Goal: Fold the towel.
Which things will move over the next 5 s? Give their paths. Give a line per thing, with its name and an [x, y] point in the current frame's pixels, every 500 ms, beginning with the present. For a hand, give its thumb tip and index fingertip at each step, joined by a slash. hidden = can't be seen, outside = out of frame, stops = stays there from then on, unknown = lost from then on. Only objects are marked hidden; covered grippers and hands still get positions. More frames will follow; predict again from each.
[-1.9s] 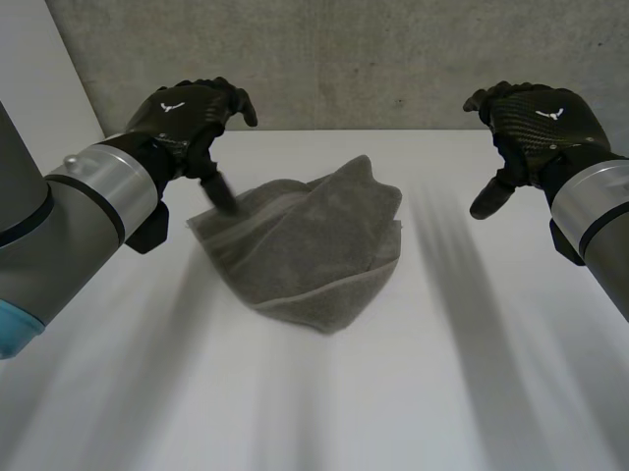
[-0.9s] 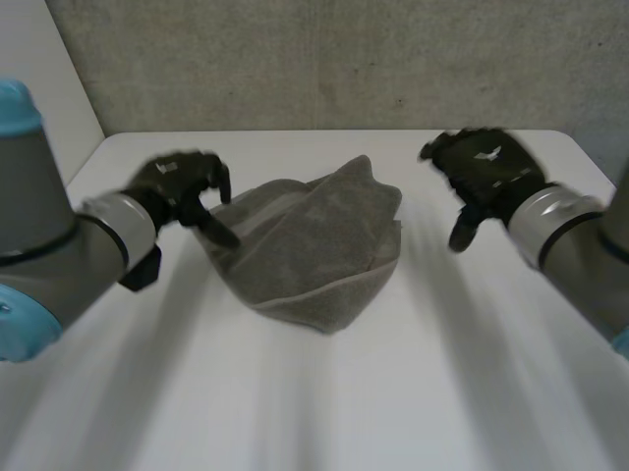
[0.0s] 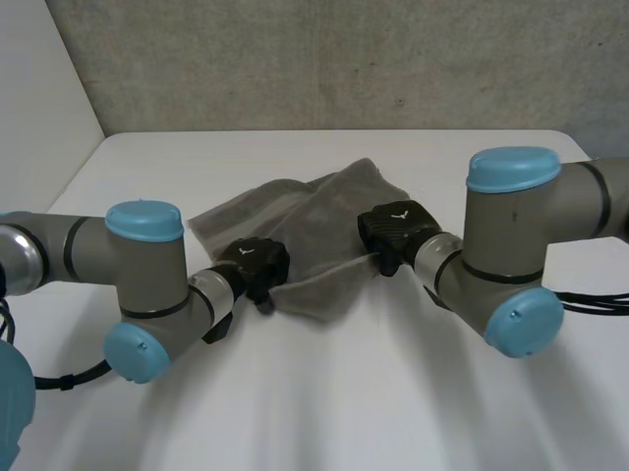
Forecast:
gray towel: [311, 235] [318, 216] [279, 140] [221, 227] [211, 255] [211, 255] [232, 247] [256, 261] [265, 268] stops
left robot hand: [267, 310]/[281, 283] [264, 250]/[275, 225] [204, 91]/[209, 70] [170, 264]/[181, 246] [163, 315]/[175, 297] [159, 312]/[170, 293] [177, 348]/[191, 284] [173, 340]/[184, 285] [171, 334]/[186, 298] [184, 359]/[202, 320] [192, 375]/[203, 324]
right robot hand: [381, 267]/[369, 249] [406, 215]/[392, 197] [367, 102]/[348, 77] [362, 277]/[318, 239] [369, 337]/[327, 255] [356, 299]/[343, 275] [429, 260]/[423, 243] [471, 258]/[463, 242] [488, 258]/[480, 242] [486, 260]/[478, 245] [484, 263]/[476, 249]

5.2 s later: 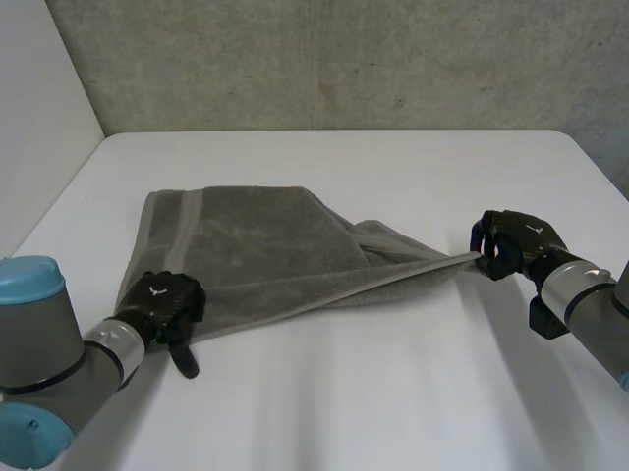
gray towel: [263, 261] [263, 257] [263, 258] [263, 259] [263, 261] [264, 263] [287, 239] [318, 222] [318, 169] [311, 123] [299, 251]
left robot hand: [192, 374]/[198, 320] [179, 348]/[188, 306] [171, 329]/[186, 301] [171, 329]/[186, 300] [173, 342]/[186, 302] [172, 332]/[183, 303] [152, 246]/[161, 225] [145, 145]/[149, 121] [169, 93]/[173, 79] [176, 127]/[186, 117] [192, 319]/[212, 284]
right robot hand: [484, 265]/[476, 250] [481, 267]/[474, 253] [480, 269]/[473, 255] [478, 270]/[471, 256] [474, 271]/[467, 257] [472, 273]/[464, 258] [505, 187]/[496, 170] [525, 81]/[511, 60] [478, 114]/[460, 95] outside [475, 336]/[438, 298]

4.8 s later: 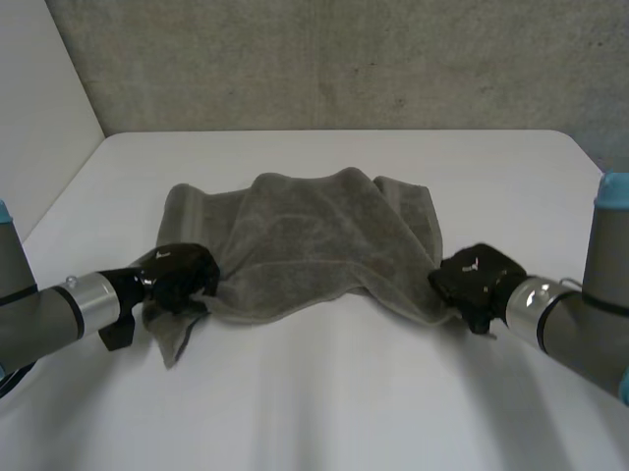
gray towel: [299, 248] [301, 254] [301, 256] [301, 257] [303, 254] [329, 232] [347, 253] [352, 266] [349, 252] [345, 256] [344, 257]
left robot hand: [197, 310]/[210, 292] [185, 333]/[214, 272] [174, 362]/[197, 293] [159, 363]/[174, 300] [139, 322]/[149, 297] [113, 253]/[124, 230] [116, 247]/[131, 225] [154, 239]/[166, 218] [178, 215]/[186, 194] [186, 221]/[197, 173] [184, 256]/[196, 203]
right robot hand: [474, 327]/[438, 290] [476, 350]/[438, 310] [477, 357]/[438, 317] [479, 358]/[441, 317] [485, 353]/[446, 312] [551, 240]/[522, 213] [563, 209]/[538, 188] [520, 218]/[500, 194] [484, 205]/[471, 182] [478, 191]/[460, 153] [505, 259]/[474, 194]

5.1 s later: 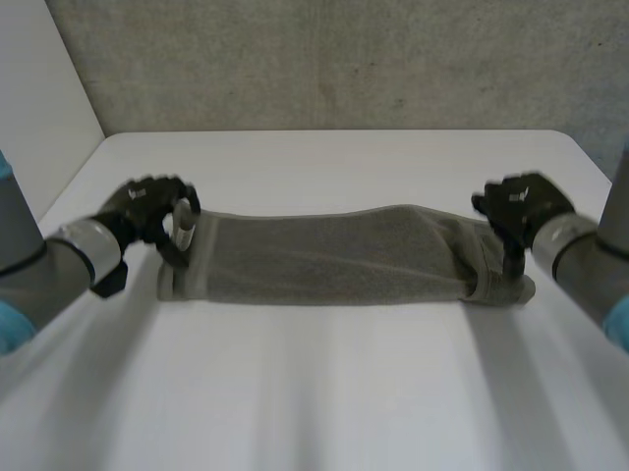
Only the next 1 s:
left robot hand: [183, 264]/[196, 211] [168, 285]/[179, 235] [166, 293]/[175, 245]
right robot hand: [512, 277]/[478, 206] [510, 296]/[490, 253] [526, 291]/[510, 257]

